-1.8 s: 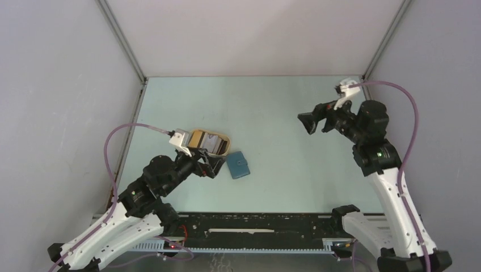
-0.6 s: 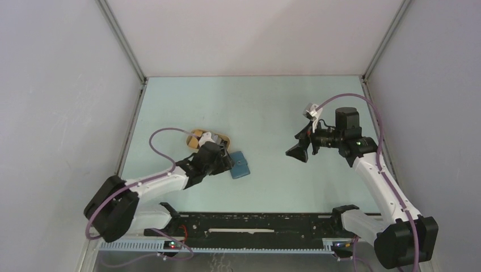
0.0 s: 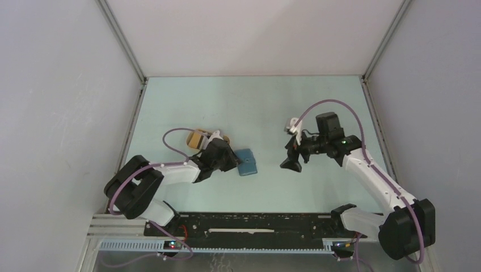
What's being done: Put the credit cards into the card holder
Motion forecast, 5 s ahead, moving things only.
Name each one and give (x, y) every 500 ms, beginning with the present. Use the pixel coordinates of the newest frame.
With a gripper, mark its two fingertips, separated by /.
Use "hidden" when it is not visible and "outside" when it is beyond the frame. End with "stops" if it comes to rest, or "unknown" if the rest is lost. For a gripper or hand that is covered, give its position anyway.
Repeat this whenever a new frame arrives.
blue card holder: (246, 162) (265, 173) (273, 178) (274, 178) (275, 175) stops
robot's left gripper: (239, 163)/(241, 162) (263, 172)/(264, 171) (267, 176)/(268, 176) (266, 176)/(268, 175) (262, 174)/(266, 173) (254, 173)/(268, 173) (261, 173)/(275, 175) (264, 170)/(264, 170) (263, 174)/(263, 174) (261, 177)/(261, 177) (260, 179)/(260, 179)
robot's right gripper: (280, 165)/(285, 148) (275, 183)/(274, 167) (273, 182)/(273, 170) (274, 174)/(274, 174) (287, 168)/(287, 168) (282, 166)/(282, 166) (282, 166)/(282, 166) (288, 164)/(288, 164) (295, 170)/(297, 167) (286, 169)/(288, 162) (283, 167)/(283, 167)

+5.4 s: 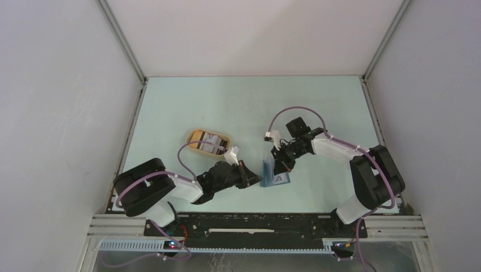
robot's left gripper: (262, 179)/(262, 179) (247, 187)/(252, 186) (242, 180)/(246, 180) (252, 177)/(259, 178) (256, 177)/(261, 177) (258, 178)/(262, 178) (263, 175)/(266, 175) (264, 175)/(265, 175) (266, 171)/(266, 171) stops
robot's right gripper: (273, 174)/(273, 174) (260, 179)/(260, 179) (260, 173)/(260, 173) (266, 170)/(267, 169) (267, 170)/(268, 169) (267, 170)/(268, 169) (268, 169)/(269, 167) (266, 170)/(269, 167) (267, 171)/(271, 167) (274, 178)/(276, 163) (267, 177)/(269, 161)

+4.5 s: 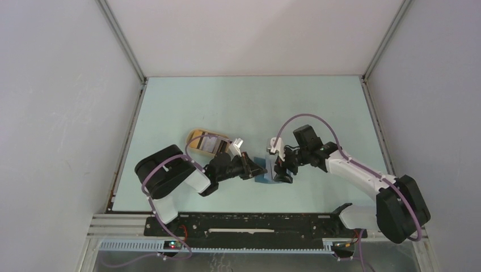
robot's left gripper: (267, 170)/(267, 170) (267, 170)/(267, 170) (267, 170)/(267, 170) (266, 170)/(267, 170) (265, 170)/(266, 170) (260, 175)/(261, 174) (261, 174)/(261, 174) (261, 174)/(261, 174) (260, 176)/(260, 176) (258, 182)/(259, 182) (271, 162)/(272, 162)
robot's right gripper: (274, 179)/(275, 164) (267, 177)/(269, 161) (267, 178)/(269, 161) (270, 175)/(272, 161) (273, 173)/(276, 160) (283, 168)/(287, 154) (275, 162)/(277, 156) (283, 164)/(283, 164) (284, 166)/(285, 165) (275, 165)/(276, 163) (282, 163)/(282, 163)

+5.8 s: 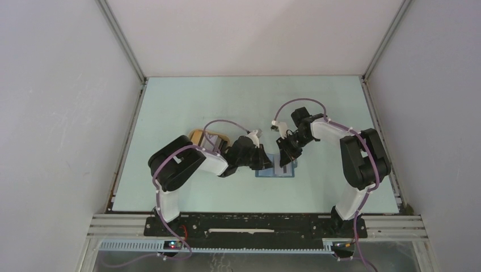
robot's left gripper: (273, 166)/(274, 166) (277, 167)/(277, 167) (273, 167)/(275, 168) (262, 160)/(264, 161) (224, 135)/(241, 140) (200, 136)/(219, 134) (199, 140)/(215, 136) (200, 132)/(218, 133) (200, 137)/(216, 144) (204, 138)/(220, 146) (205, 137)/(217, 144)
robot's right gripper: (281, 165)/(282, 165) (282, 164)/(284, 163) (288, 165)/(290, 163) (286, 159)/(288, 157) (285, 153)/(287, 149) (281, 154)/(284, 138) (278, 160)/(282, 146) stops

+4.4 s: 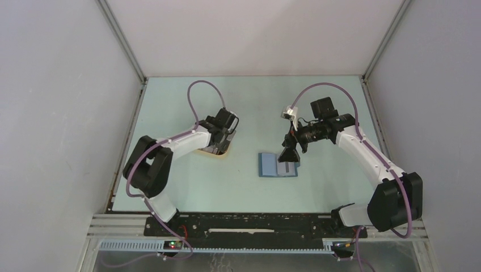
white card with black stripe: (211, 142) hidden hidden hidden hidden hidden hidden (201, 141) stops
robot's left gripper: (204, 138)/(219, 146) (205, 137)/(218, 145) (205, 136)/(212, 141) (201, 133)/(206, 135) stops

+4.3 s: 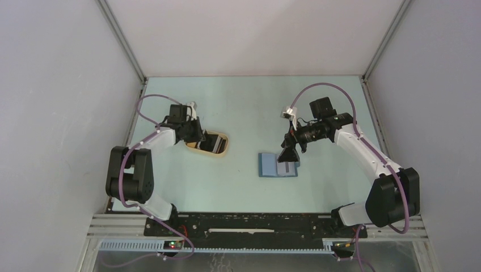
white card with black stripe: (201, 141) (201, 141) (201, 141) (201, 141) (201, 141) (201, 140) (204, 139) (208, 139) (215, 138) (236, 149) (256, 161)
robot's left gripper: (202, 139)/(204, 139) (204, 140)/(206, 139) (204, 139)/(205, 138) (204, 139)/(205, 139) (203, 137)/(204, 137) (203, 137)/(203, 137) (202, 136)/(202, 136) (198, 137)/(198, 137) (215, 135)/(215, 135) (242, 153)/(242, 153) (253, 158)/(253, 158)

